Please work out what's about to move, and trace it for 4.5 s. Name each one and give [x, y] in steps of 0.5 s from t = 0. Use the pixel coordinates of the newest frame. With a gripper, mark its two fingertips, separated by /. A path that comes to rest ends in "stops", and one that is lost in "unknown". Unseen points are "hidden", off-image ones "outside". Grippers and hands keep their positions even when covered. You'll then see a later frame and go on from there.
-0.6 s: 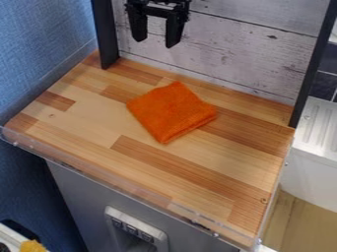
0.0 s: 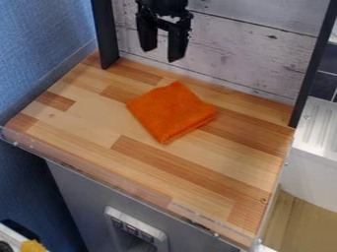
folded orange cloth: [171, 111] [171, 111] [171, 111] [171, 111] [171, 111] [174, 115] [179, 120] [184, 124] stops
black robot gripper: [149, 50]/[174, 61] [157, 62]/[174, 74] [164, 74]/[174, 88] [171, 87]/[174, 103] [172, 99]/[174, 113] [175, 112]/[179, 120] [183, 115]/[197, 123] [195, 112]/[219, 122] [217, 94]/[252, 104] [240, 77]/[284, 86]

